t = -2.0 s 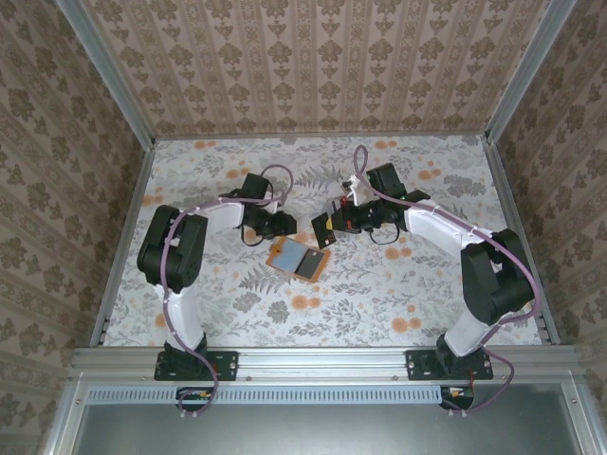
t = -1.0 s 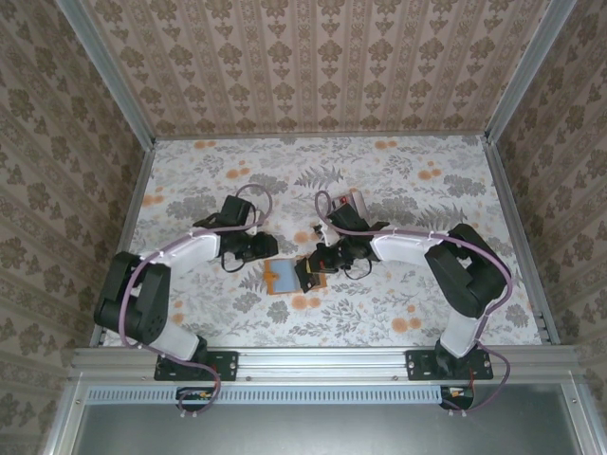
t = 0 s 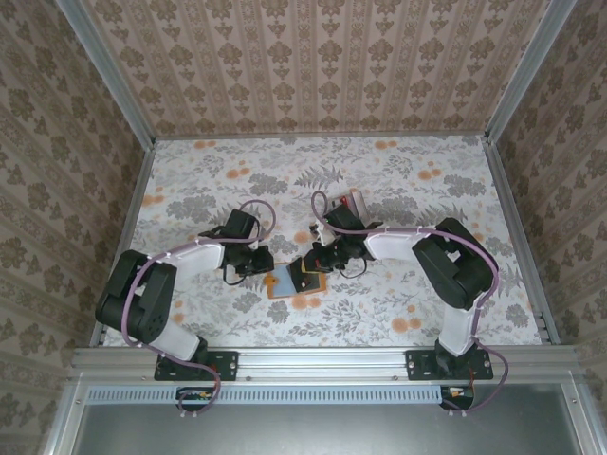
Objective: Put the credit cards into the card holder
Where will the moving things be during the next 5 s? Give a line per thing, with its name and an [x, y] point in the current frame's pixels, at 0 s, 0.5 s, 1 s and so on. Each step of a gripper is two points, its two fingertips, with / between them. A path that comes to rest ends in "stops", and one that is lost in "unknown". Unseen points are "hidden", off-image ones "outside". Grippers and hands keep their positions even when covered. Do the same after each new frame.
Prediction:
black credit card: [300, 275] [297, 275] [290, 279] [293, 278] [298, 274] [303, 270] [304, 270] [303, 268] [292, 269] [286, 271] [289, 277]
robot's left gripper: [268, 269]/[271, 268] [268, 269]/[270, 268] [267, 268]/[273, 267] [262, 283]/[272, 281] [261, 296]/[269, 294] stops
robot's right gripper: [304, 270]/[304, 270] [301, 270]/[301, 270] [297, 274]/[298, 274] [299, 271]/[299, 271] [303, 263]/[303, 263] [305, 265]/[306, 265] [308, 266]/[308, 266] [306, 264]/[306, 264] [295, 266]/[295, 266] [289, 269]/[290, 269] [285, 272]/[293, 271]

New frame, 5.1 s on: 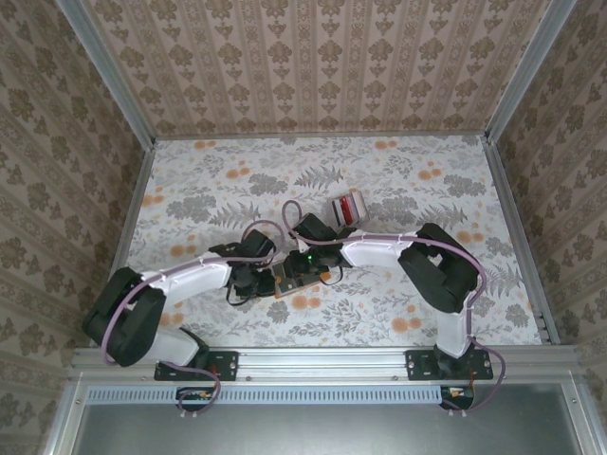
robot's left gripper: [263, 292]/[269, 291] [265, 268]/[281, 267] [271, 261]/[287, 262] [277, 267]/[293, 271] [280, 267]/[296, 272] [286, 268]/[287, 268] [282, 254]/[283, 254] [280, 245]/[280, 245] stops
robot's right gripper: [287, 272]/[296, 272] [292, 273]/[301, 272] [294, 266]/[307, 268] [302, 254]/[311, 255] [305, 257]/[315, 258] [305, 258]/[316, 259] [303, 262]/[314, 262] [290, 268]/[302, 268] [285, 268]/[298, 270] stops

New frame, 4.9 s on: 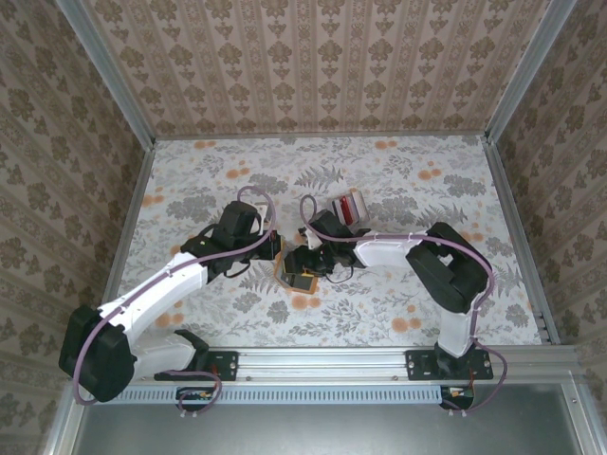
black credit card: [287, 267] [286, 266] [285, 265] [285, 264] [297, 267] [301, 268] [301, 268] [298, 268] [290, 269] stops
robot's left gripper: [278, 242]/[278, 242] [277, 242]/[277, 242] [280, 241]/[280, 241] [280, 241]/[280, 241] [254, 254]/[254, 254] [238, 252]/[255, 245] [268, 249]/[286, 244] [275, 255]/[290, 252] [274, 261]/[283, 259] [278, 259]/[281, 258] [277, 257]/[281, 256]
robot's right gripper: [286, 270]/[298, 272] [292, 274]/[296, 275] [290, 270]/[292, 270] [285, 260]/[288, 261] [292, 263]/[295, 264] stops

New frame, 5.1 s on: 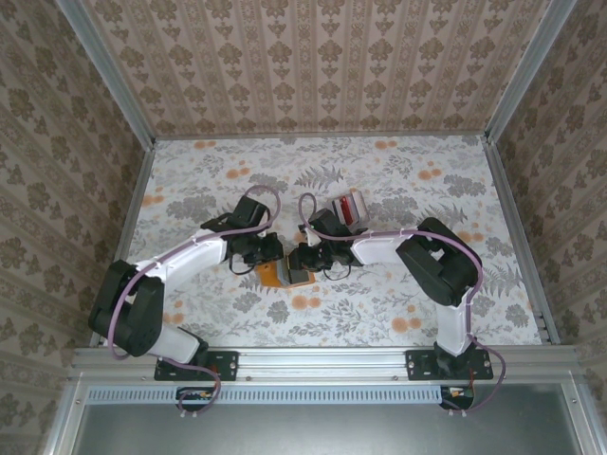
robot's left gripper: [277, 256]/[280, 256] [279, 255]/[279, 255] [282, 252]/[282, 252] [274, 255]/[274, 255] [274, 255]/[274, 255] [275, 254]/[275, 254] [272, 253]/[272, 253] [262, 260]/[263, 260] [249, 261]/[264, 254] [268, 228]/[284, 223] [308, 208]/[322, 204]
robot's right gripper: [290, 266]/[294, 266] [288, 266]/[292, 266] [288, 264]/[292, 265] [289, 263]/[298, 266] [276, 272]/[290, 273] [273, 269]/[287, 270] [278, 266]/[287, 267] [288, 264]/[300, 265] [315, 254]/[330, 255] [350, 212]/[366, 214] [353, 194]/[370, 197]

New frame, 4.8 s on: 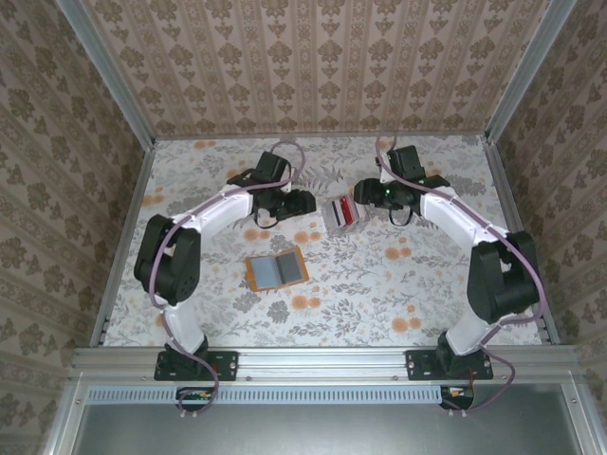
black credit card: hidden hidden hidden hidden hidden [364, 196] [365, 182] [325, 223] [290, 261] [284, 267] [283, 267]
robot's left gripper: [297, 213]/[312, 210] [321, 215]/[334, 210] [326, 217]/[339, 212] [326, 217]/[339, 212] [326, 217]/[339, 212] [326, 217]/[339, 212] [311, 204]/[325, 201] [263, 241]/[277, 237] [243, 275]/[251, 272] [244, 281]/[250, 278] [247, 280]/[251, 278]
robot's right gripper: [356, 196]/[373, 198] [347, 197]/[364, 199] [344, 201]/[361, 203] [346, 197]/[361, 199] [356, 197]/[360, 197] [364, 190]/[365, 190] [366, 178]/[366, 178] [310, 232]/[311, 232] [290, 259]/[290, 259] [284, 261]/[284, 261] [283, 261]/[283, 261]

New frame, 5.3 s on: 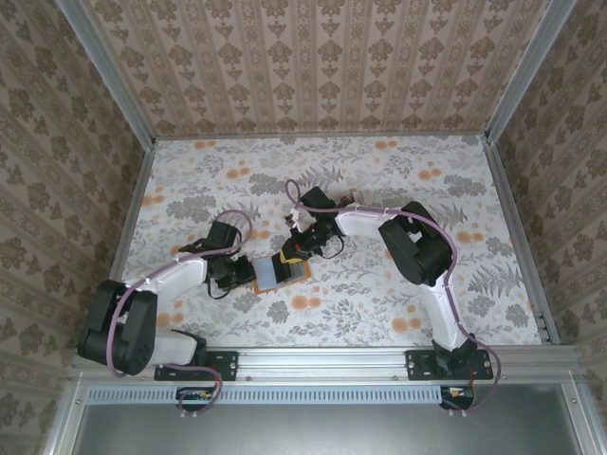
orange card holder: [280, 270] [281, 270] [282, 268] [282, 268] [286, 268] [288, 267] [289, 267] stops
black credit card: [292, 266] [294, 267] [294, 264] [295, 264] [299, 264] [302, 264] [303, 264] stops
robot's left gripper: [247, 280]/[251, 278] [249, 279]/[252, 277] [251, 277]/[254, 276] [252, 277]/[254, 276] [255, 275]/[257, 274] [257, 274]/[258, 273] [258, 273]/[259, 272] [259, 273]/[259, 272] [263, 272]/[263, 272] [263, 272]/[263, 272] [253, 270]/[264, 266]
robot's right gripper: [283, 261]/[283, 261] [286, 265]/[286, 265] [281, 261]/[282, 261] [279, 262]/[281, 262] [283, 263]/[289, 261] [293, 258]/[300, 255] [298, 261]/[300, 260] [291, 265]/[293, 264] [286, 267]/[288, 267] [302, 261]/[304, 260] [298, 259]/[300, 259]

